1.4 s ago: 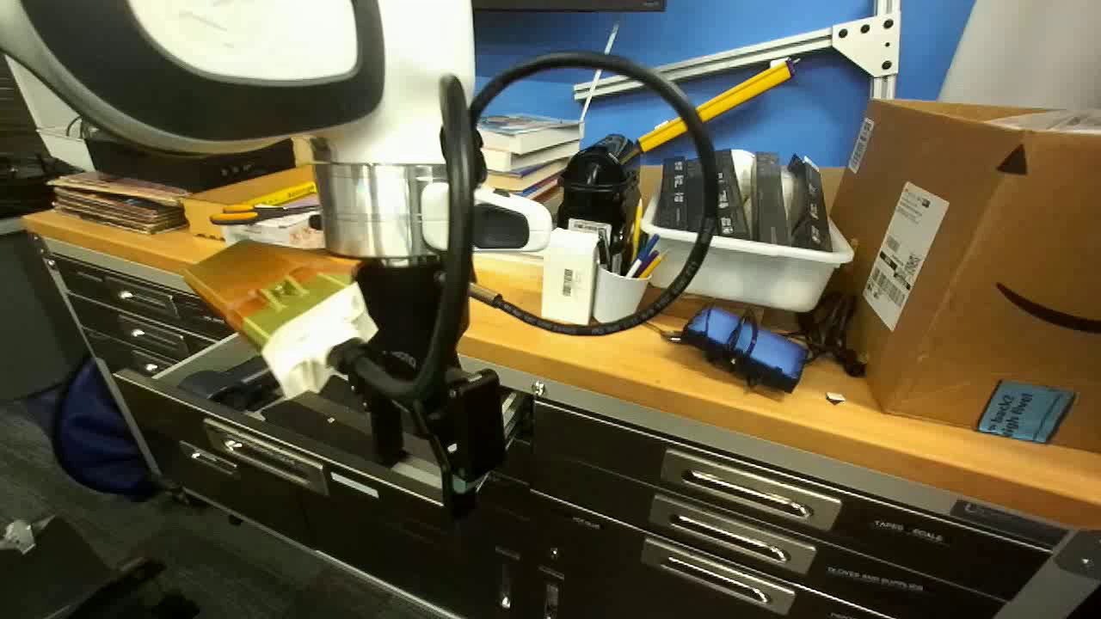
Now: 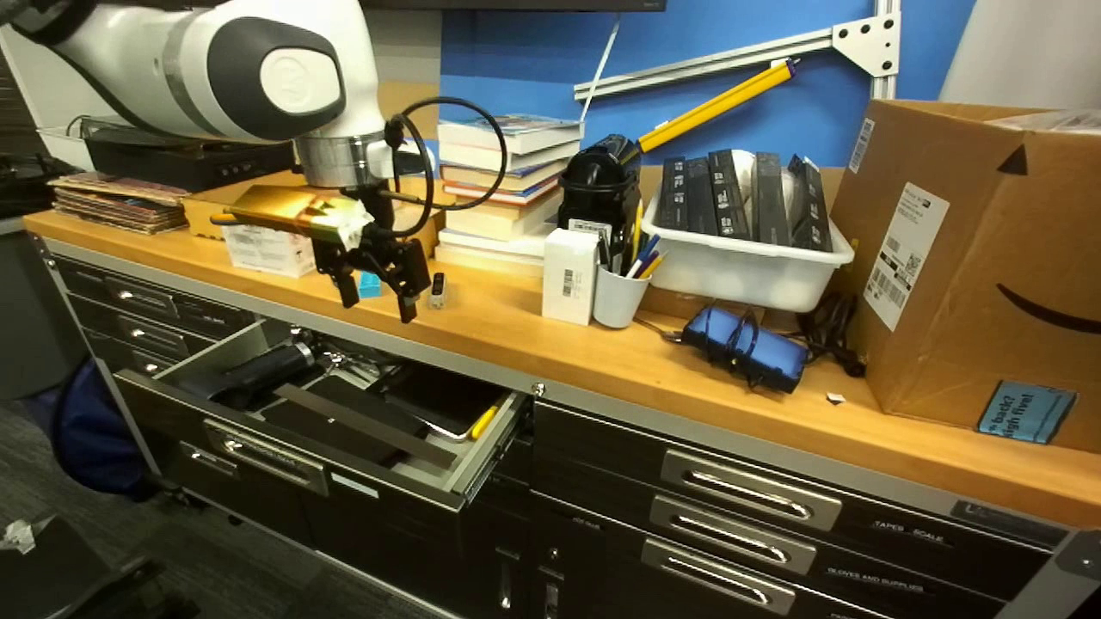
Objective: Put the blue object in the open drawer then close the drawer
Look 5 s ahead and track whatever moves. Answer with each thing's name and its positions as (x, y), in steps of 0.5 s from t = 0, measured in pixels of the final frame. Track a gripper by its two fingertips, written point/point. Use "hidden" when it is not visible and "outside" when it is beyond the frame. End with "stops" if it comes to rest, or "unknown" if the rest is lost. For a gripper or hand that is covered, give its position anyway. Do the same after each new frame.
blue toy block: (370, 285) (370, 285) (370, 285) (369, 286) (367, 302) (344, 377) (324, 426) (323, 426) hidden (372, 387) (384, 375)
black drawer with silver handle: (327, 420) (327, 420) (327, 420) (327, 420) (327, 420) (327, 420) (327, 420) (327, 420) (327, 420) (354, 407) (375, 392)
gripper: (410, 320)/(356, 307) (378, 307)/(326, 298) (395, 288)/(345, 285) (385, 291)/(352, 291) (381, 305)/(362, 305) (352, 395)/(331, 394) (336, 441)/(302, 433) (344, 427)/(292, 412) (333, 502)/(281, 483) (344, 494)/(306, 472) (369, 436)/(340, 417)

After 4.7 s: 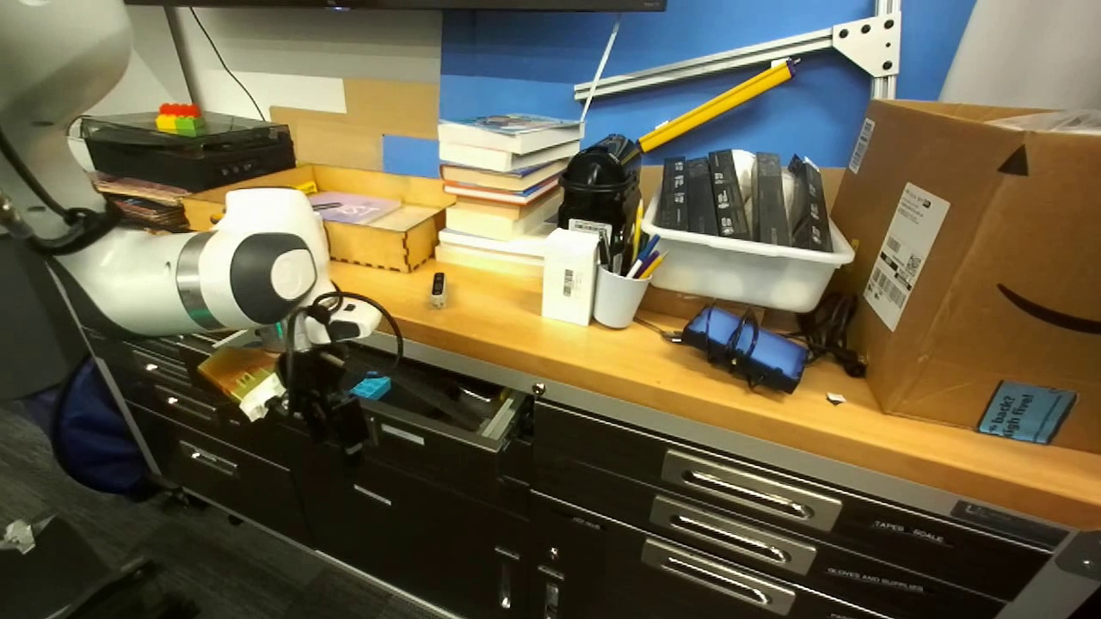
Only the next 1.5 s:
blue toy block: (372, 387) (396, 364) hidden hidden
black drawer with silver handle: (368, 401) (381, 385) (385, 377) (385, 377)
gripper: (354, 463)/(322, 441) (383, 419)/(355, 402) (391, 394)/(362, 382) (382, 406)/(347, 393)

